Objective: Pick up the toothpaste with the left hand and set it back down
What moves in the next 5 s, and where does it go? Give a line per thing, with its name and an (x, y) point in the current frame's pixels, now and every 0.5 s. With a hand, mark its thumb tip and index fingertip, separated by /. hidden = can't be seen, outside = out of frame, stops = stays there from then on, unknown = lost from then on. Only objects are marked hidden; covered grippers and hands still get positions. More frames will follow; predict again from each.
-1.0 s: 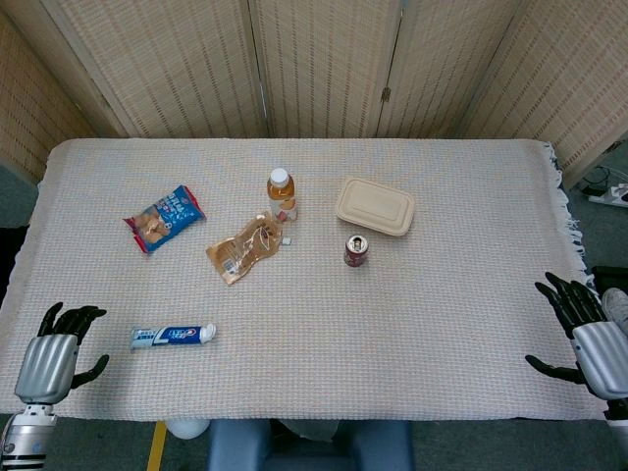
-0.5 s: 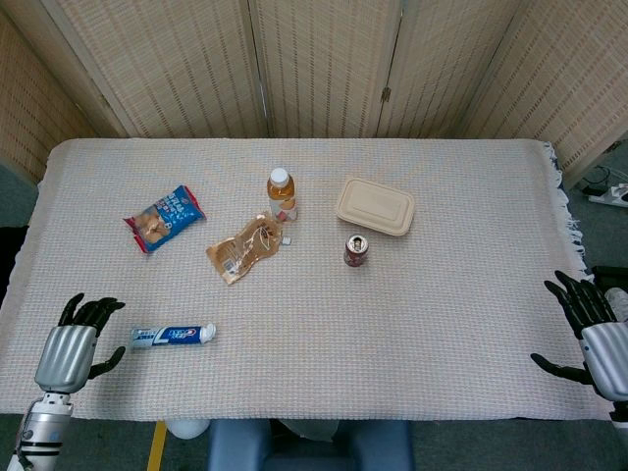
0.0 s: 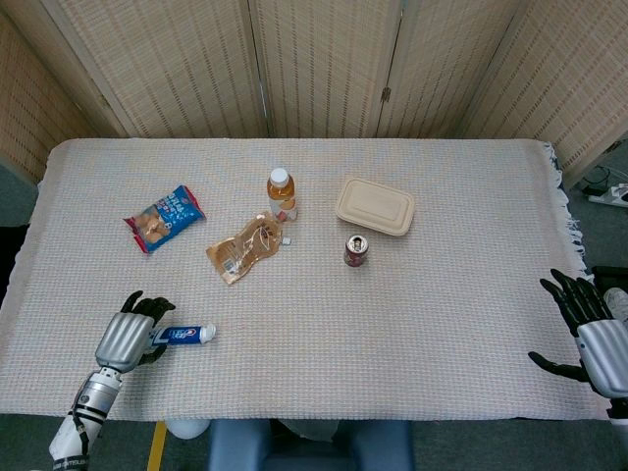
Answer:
blue and white toothpaste tube: (173, 336) (173, 336) (173, 336) (182, 323) (213, 319) (245, 319) (259, 321) (262, 323) (264, 321) (259, 321) (269, 324)
left robot hand: (165, 345)/(175, 307) (169, 347)/(176, 319) (169, 345)/(173, 325) (177, 333)/(177, 315) (205, 328)/(209, 310) (236, 329)/(241, 309) (251, 330)/(256, 312) (256, 331)/(261, 313) (253, 331)/(258, 312) (248, 331)/(252, 312) (260, 334)/(264, 315)
right robot hand: (529, 353)/(541, 280) (530, 353)/(542, 280) (531, 354)/(543, 281) (527, 354)/(538, 281) (465, 353)/(454, 289) (388, 361)/(359, 320) (342, 356)/(312, 322) (330, 351)/(300, 318) (339, 346)/(311, 313) (338, 347)/(307, 306) (314, 379)/(290, 292)

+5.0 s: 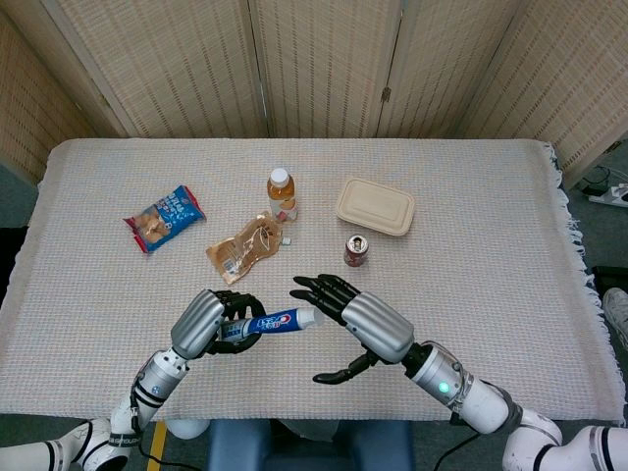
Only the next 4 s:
blue and white toothpaste tube: (269, 324) (271, 323) (270, 323) (268, 324) (267, 323) (256, 318) (237, 315) (217, 310) (226, 313)
left robot hand: (260, 334)/(264, 315) (262, 333)/(265, 314) (265, 334)/(268, 314) (265, 334)/(267, 314) (263, 333)/(266, 313) (251, 329)/(256, 309) (232, 325)/(237, 305) (212, 317)/(226, 286) (175, 309)/(182, 261)
right robot hand: (314, 379)/(290, 292) (293, 370)/(271, 285) (277, 365)/(254, 280) (273, 361)/(249, 275) (274, 361)/(247, 275) (300, 355)/(276, 265) (347, 340)/(330, 247) (388, 332)/(379, 244) (428, 331)/(432, 250)

